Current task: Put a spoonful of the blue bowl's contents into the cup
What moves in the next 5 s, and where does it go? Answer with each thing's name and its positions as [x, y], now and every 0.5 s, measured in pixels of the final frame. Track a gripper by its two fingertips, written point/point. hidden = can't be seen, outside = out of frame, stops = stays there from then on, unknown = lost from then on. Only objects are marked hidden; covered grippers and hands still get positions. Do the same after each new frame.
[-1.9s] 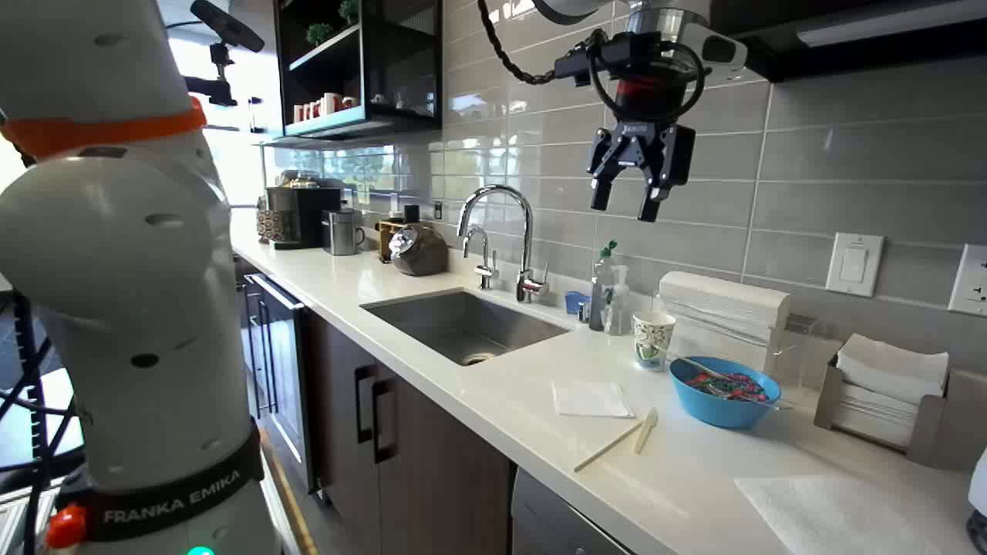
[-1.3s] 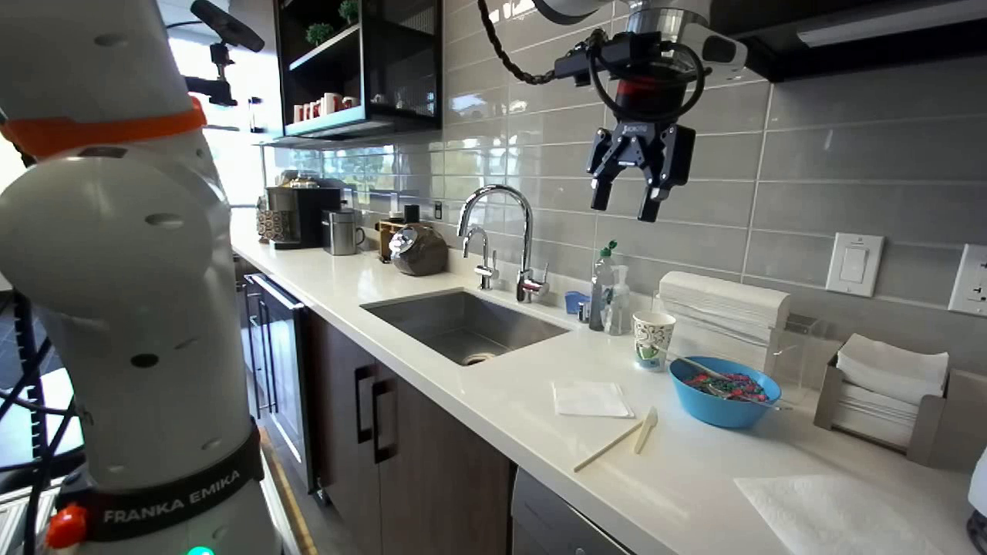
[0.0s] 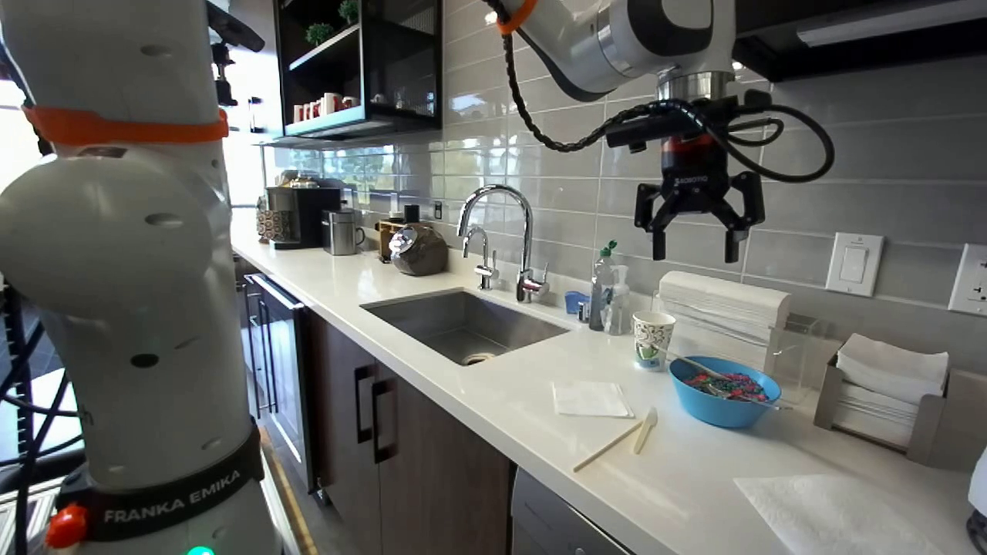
gripper: [731, 262]/[663, 261] [737, 256]/[667, 257] [746, 283]/[676, 287] [745, 321]/[681, 319] [745, 324]/[681, 321] [754, 347]/[694, 345] [761, 360]/[705, 362] [757, 373]/[706, 374] [762, 391]/[718, 390] stops

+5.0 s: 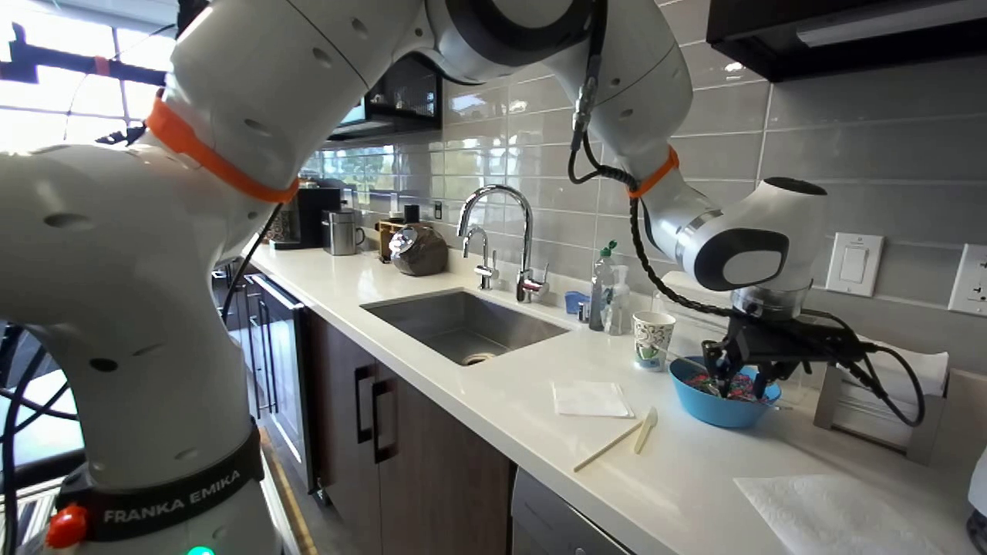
clear plastic spoon: [740, 398] [740, 398] [740, 398] [743, 389] [760, 381] [762, 384] [767, 385] [765, 388] [758, 391] [749, 394] [740, 395]
gripper: [755, 395]/[723, 395] [750, 402]/[722, 401] [739, 402]/[734, 402] [749, 396]/[744, 396] [768, 381]/[762, 382] [768, 379]/[762, 381] [773, 379]/[767, 381] [773, 383]/[768, 385] [766, 385]/[761, 387] [756, 393]/[751, 394] [749, 400]/[743, 400]

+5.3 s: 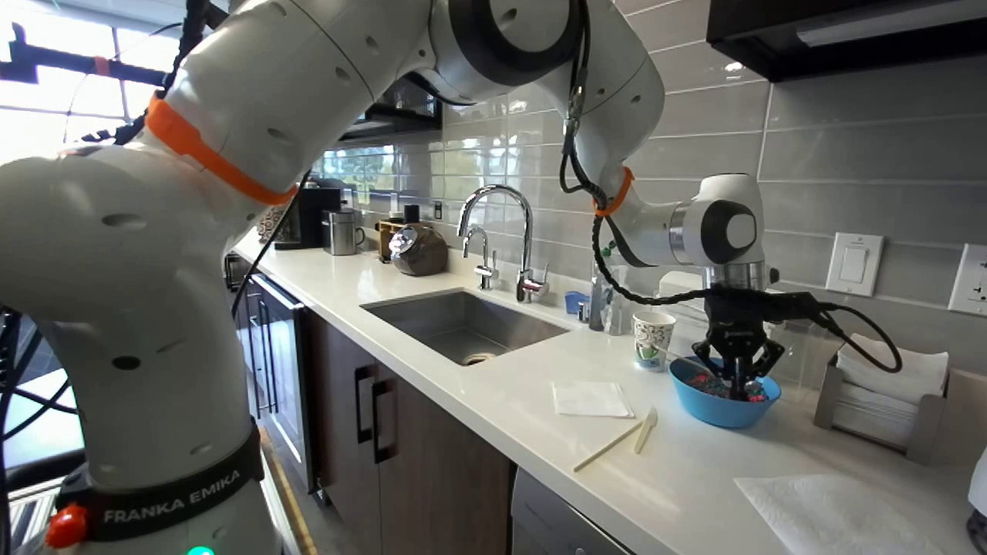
clear plastic spoon: [736, 396] [739, 396] [737, 393] [739, 384] [740, 374] [741, 364] [721, 345] [702, 325] [682, 307] [663, 299] [660, 299]
gripper: [743, 400]/[737, 400] [744, 402]/[738, 402] [741, 401]/[736, 401] [746, 401]/[741, 401] [751, 388]/[746, 388] [750, 370]/[744, 370] [738, 349]/[732, 349] [716, 326]/[711, 327] [687, 311]/[682, 312] [666, 300]/[661, 300] [665, 300]/[660, 300]

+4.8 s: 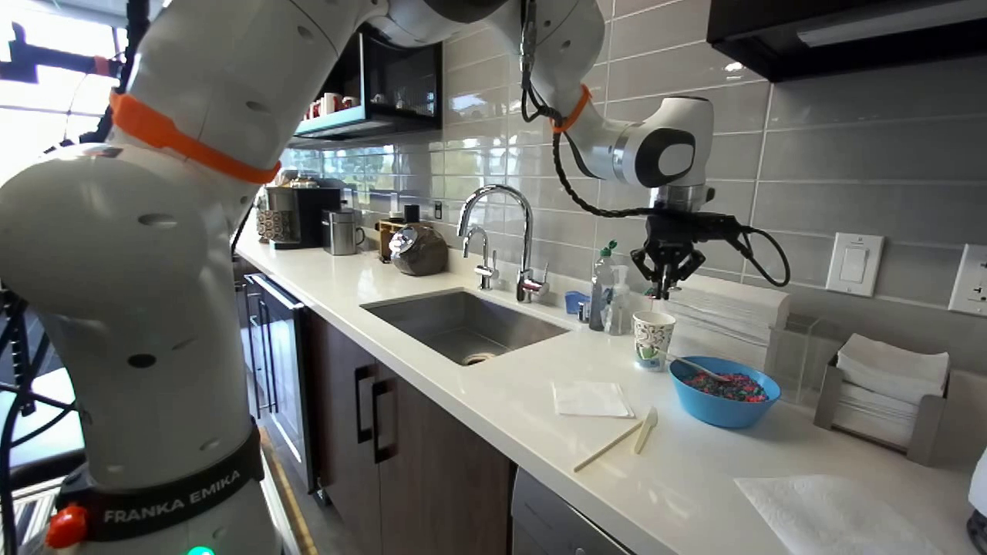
gripper: [664, 298]/[659, 298] [667, 305]/[662, 305] [666, 310]/[661, 310] [663, 310]/[659, 310] [664, 309]/[659, 309] [664, 305]/[659, 306] [661, 304]/[657, 305] [662, 297]/[658, 298] [665, 292]/[661, 294] [663, 280]/[659, 281] [664, 276]/[659, 276]

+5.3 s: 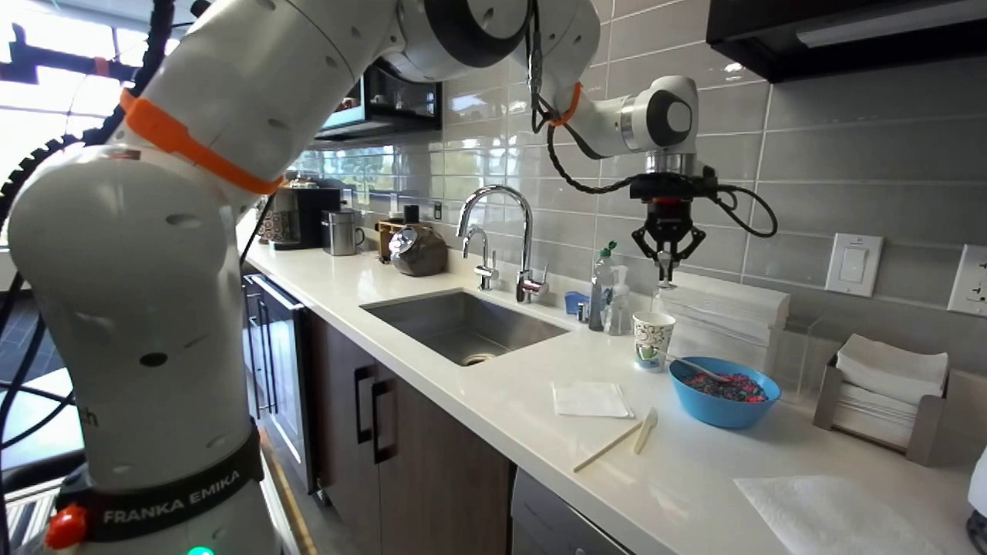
clear plastic spoon: [666, 282] [671, 302] [679, 317] [689, 331] [708, 355] [719, 371] [722, 378] [727, 383] stops
gripper: [671, 280]/[666, 280] [677, 303]/[672, 302] [675, 304]/[670, 303] [694, 331]/[688, 330] [723, 358]/[716, 356] [725, 370]/[718, 369] [729, 378]/[722, 377] [735, 385]/[729, 384] [744, 386]/[738, 385] [746, 389]/[734, 388] [760, 372]/[716, 367]

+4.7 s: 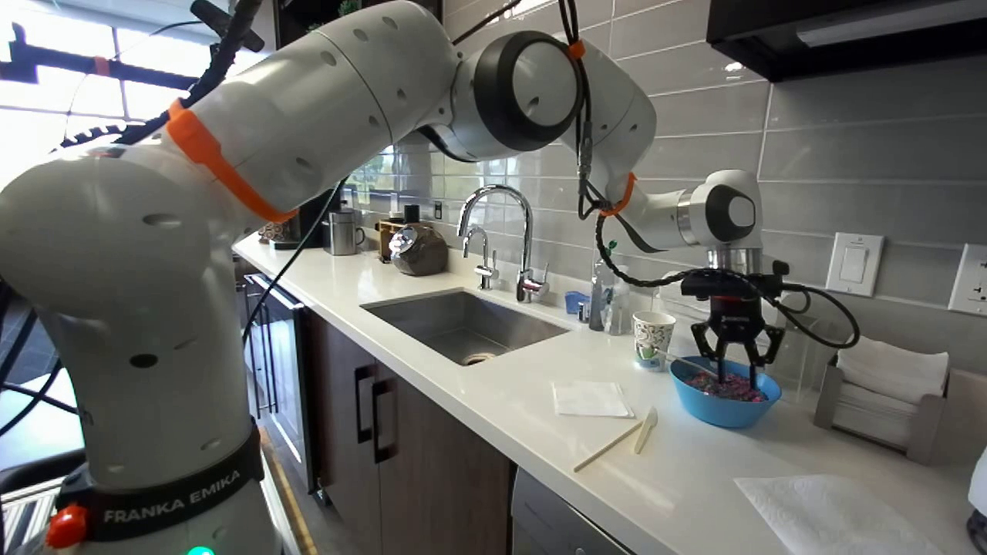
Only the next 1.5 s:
gripper: [754, 387]/[725, 383] [758, 351]/[702, 343] [732, 335]/[679, 317] [705, 337]/[654, 316]

